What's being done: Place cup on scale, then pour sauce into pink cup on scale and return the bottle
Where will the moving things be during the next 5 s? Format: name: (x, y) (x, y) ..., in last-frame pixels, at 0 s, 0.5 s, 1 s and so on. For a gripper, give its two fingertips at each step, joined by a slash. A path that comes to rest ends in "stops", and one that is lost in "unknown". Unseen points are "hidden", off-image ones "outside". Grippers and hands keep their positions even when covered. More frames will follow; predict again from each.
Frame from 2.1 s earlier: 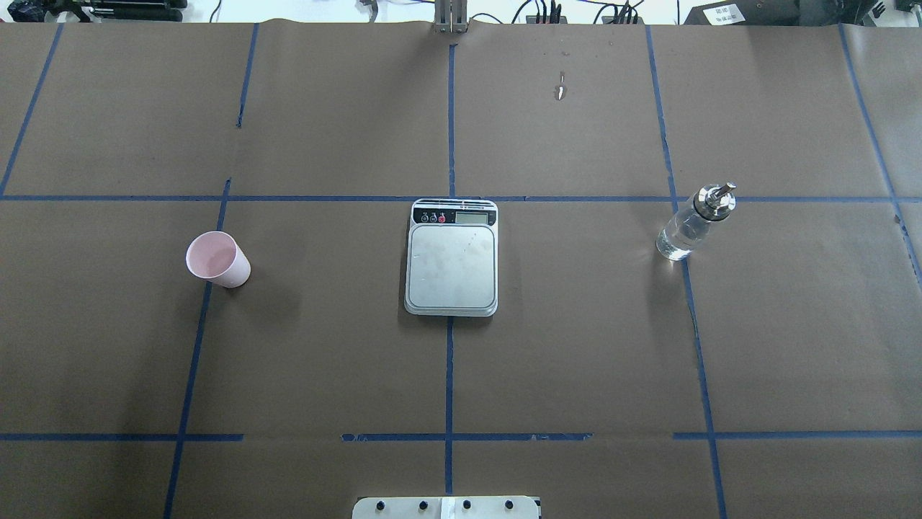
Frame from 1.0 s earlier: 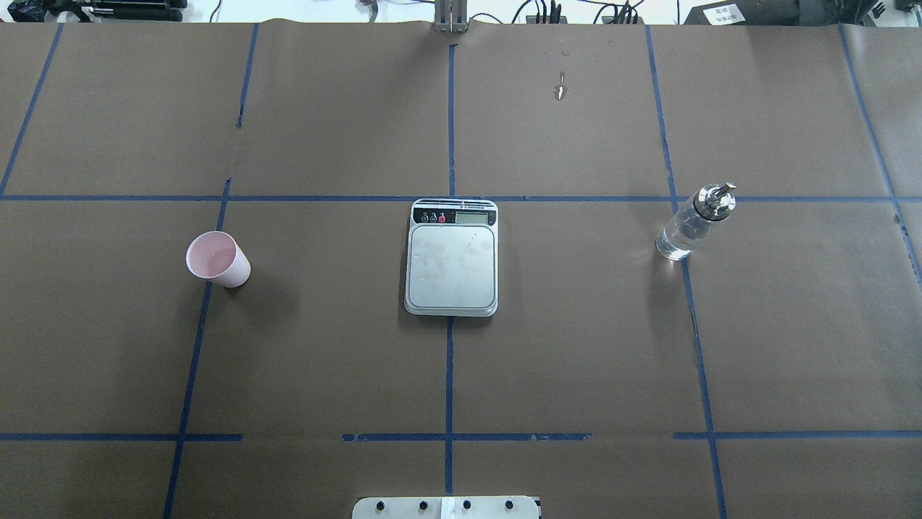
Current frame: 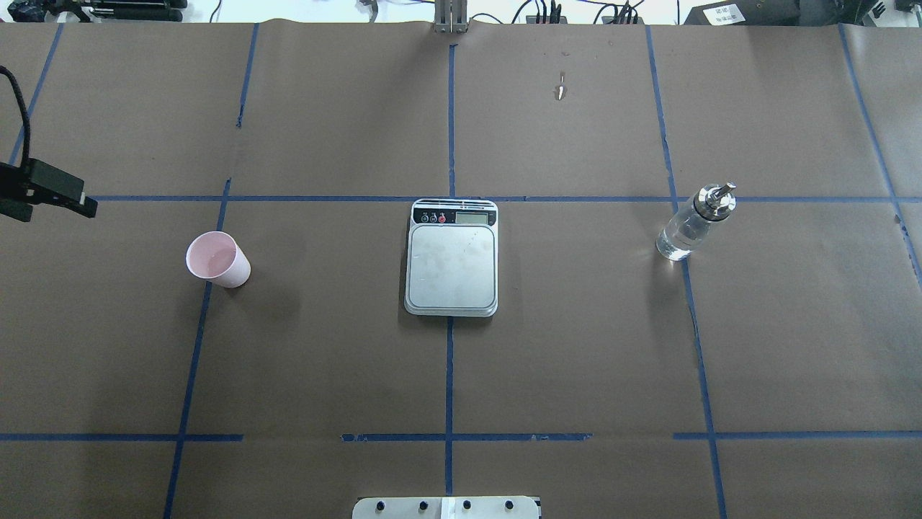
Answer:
pink cup: (217, 258) (217, 258) (217, 258) (217, 258) (217, 258) (217, 258) (217, 258) (217, 260) (219, 260) (255, 248) (333, 231)
robot's left gripper: (29, 212)/(88, 209) (103, 243)/(159, 232) (152, 252)/(205, 239) (160, 261)/(214, 249) (163, 268)/(216, 257) (164, 272)/(216, 261) (184, 271)/(205, 267) (194, 269)/(202, 268) (194, 269)/(196, 268) (226, 256)/(228, 255) (317, 236)/(319, 235)

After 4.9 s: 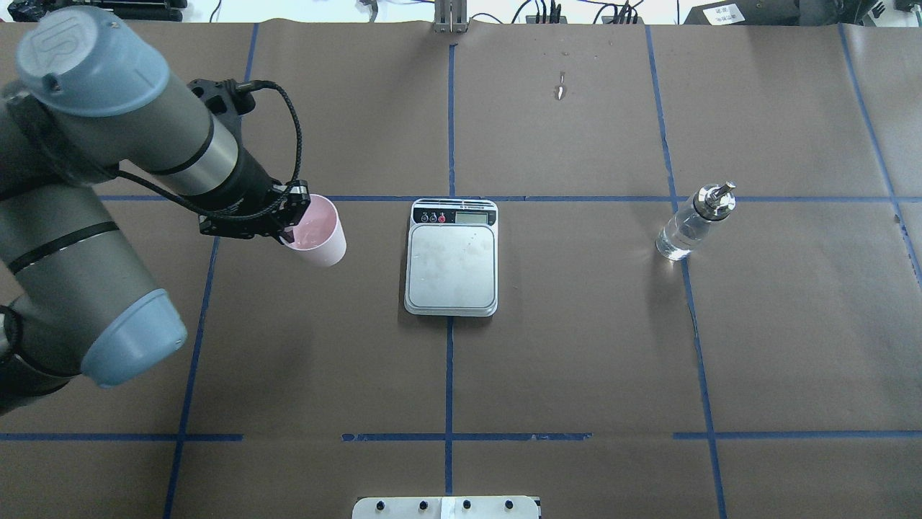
pink cup: (314, 231) (387, 232) (439, 235) (445, 243) stops
robot's left gripper: (289, 238)/(291, 237) (387, 231)/(389, 231) (418, 247)/(420, 247) (427, 255)/(428, 254) (425, 253)/(427, 253) (418, 255)/(439, 247) (384, 236)/(442, 216) (337, 211)/(399, 196) (275, 192)/(341, 180) (215, 168)/(286, 160) (185, 156)/(257, 154)
robot's right gripper: outside outside outside outside outside outside outside outside (836, 200)/(909, 206) (742, 257)/(814, 262) (745, 274)/(813, 277)

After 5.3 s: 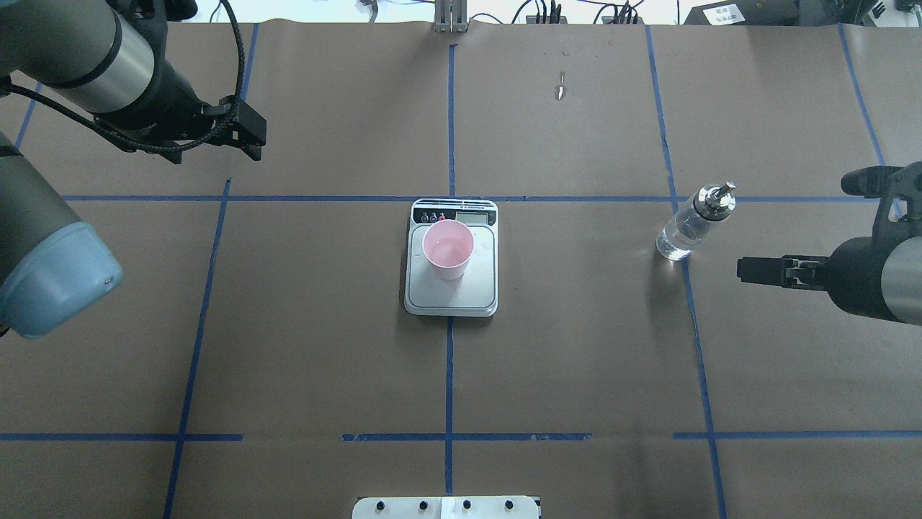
robot's right gripper: (739, 269)/(805, 271) (708, 258)/(772, 257) (688, 252)/(753, 244) (684, 258)/(742, 249) (692, 248)/(750, 238) (693, 253)/(753, 242) (691, 262)/(748, 253) (686, 266)/(741, 257) (683, 262)/(739, 254) (684, 261)/(740, 252) (687, 257)/(744, 247)

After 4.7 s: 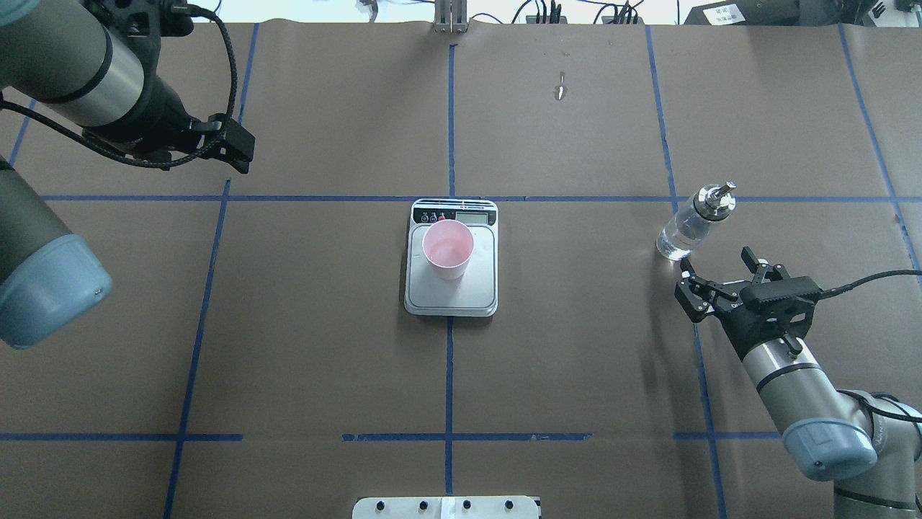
robot's right gripper: (685, 260)/(741, 251) (688, 252)/(744, 244) (673, 245)/(729, 236) (678, 239)/(734, 232) (676, 235)/(732, 227) (670, 227)/(726, 220) (662, 220)/(717, 212) (664, 219)/(719, 211) (665, 219)/(720, 211) (665, 218)/(706, 212) (665, 204)/(702, 198)

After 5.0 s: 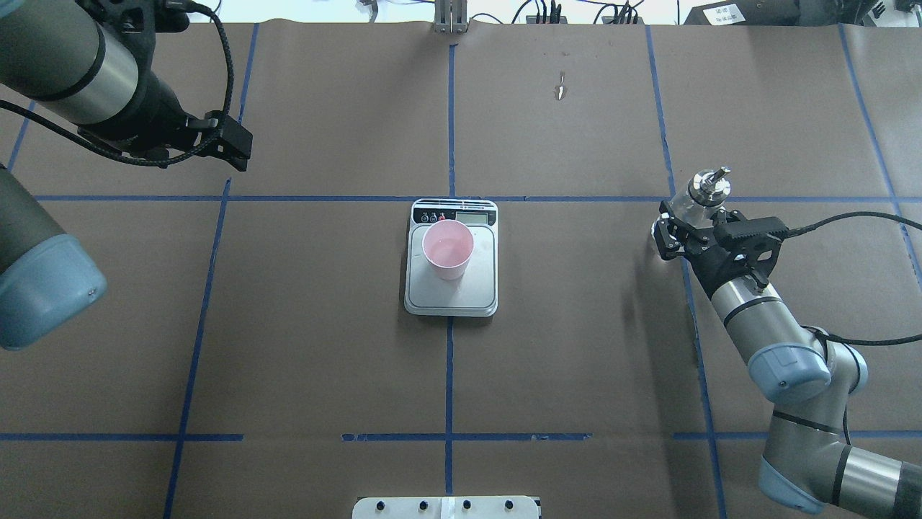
clear bottle with metal spout: (689, 208) (704, 164) (707, 133) (685, 124) (663, 115) (623, 129) (588, 155) (577, 170) (567, 185) (561, 195) (563, 197)
robot's left gripper: (170, 161)/(241, 164) (170, 160)/(241, 163) (166, 159)/(238, 162) (82, 125)/(155, 143) outside outside outside outside stops
robot's right gripper: (665, 203)/(702, 197) (681, 159)/(720, 151) (688, 131)/(729, 118) (685, 114)/(729, 94) (655, 106)/(699, 84) (599, 132)/(640, 108) (566, 167)/(602, 142) (560, 186)/(590, 163) (550, 193)/(576, 173) (552, 189)/(572, 171) (558, 190)/(573, 173)

